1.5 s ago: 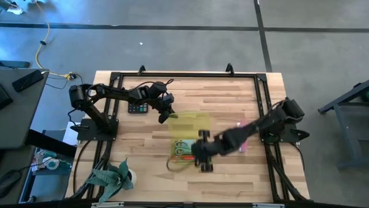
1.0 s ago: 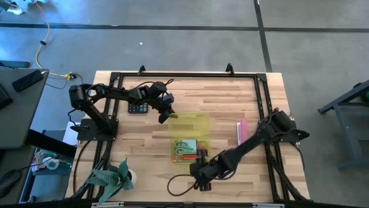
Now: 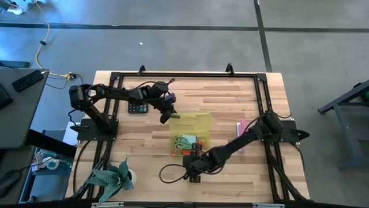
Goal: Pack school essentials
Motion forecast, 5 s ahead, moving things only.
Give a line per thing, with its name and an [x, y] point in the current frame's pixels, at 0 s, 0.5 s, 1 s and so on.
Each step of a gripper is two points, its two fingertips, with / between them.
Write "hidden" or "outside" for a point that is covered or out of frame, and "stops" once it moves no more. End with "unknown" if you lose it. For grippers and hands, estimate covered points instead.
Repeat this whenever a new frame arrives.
robot's left gripper: [180, 118]/[180, 118] [179, 130]/[179, 130] [176, 135]/[176, 135] [176, 135]/[176, 135] [175, 135]/[175, 135] [176, 135]/[176, 135] [176, 135]/[176, 135] [175, 134]/[175, 134] [175, 133]/[175, 133] [174, 132]/[174, 132] [174, 140]/[174, 140]
robot's right gripper: [187, 166]/[187, 160] [184, 159]/[186, 153] [184, 159]/[186, 153] [185, 163]/[186, 156] [187, 166]/[189, 160] [198, 164]/[199, 158] [204, 176]/[205, 169] [211, 184]/[211, 177] [199, 162]/[199, 155] [196, 141]/[198, 135] [196, 144]/[198, 137]

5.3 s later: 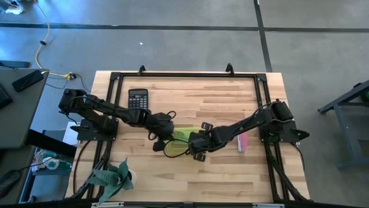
robot's left gripper: [174, 140]/[174, 140] [174, 141]/[174, 141] [174, 141]/[174, 141] [174, 140]/[174, 140] [174, 139]/[174, 139] [168, 131]/[168, 131] [154, 124]/[154, 124] [150, 123]/[150, 123] stops
robot's right gripper: [196, 145]/[198, 138] [195, 145]/[197, 139] [195, 147]/[197, 141] [195, 146]/[197, 141] [196, 144]/[197, 138] [196, 133]/[198, 126] [212, 119]/[214, 115] [224, 115]/[224, 114] [227, 116]/[227, 116] [228, 120]/[228, 120] [231, 124]/[231, 123]

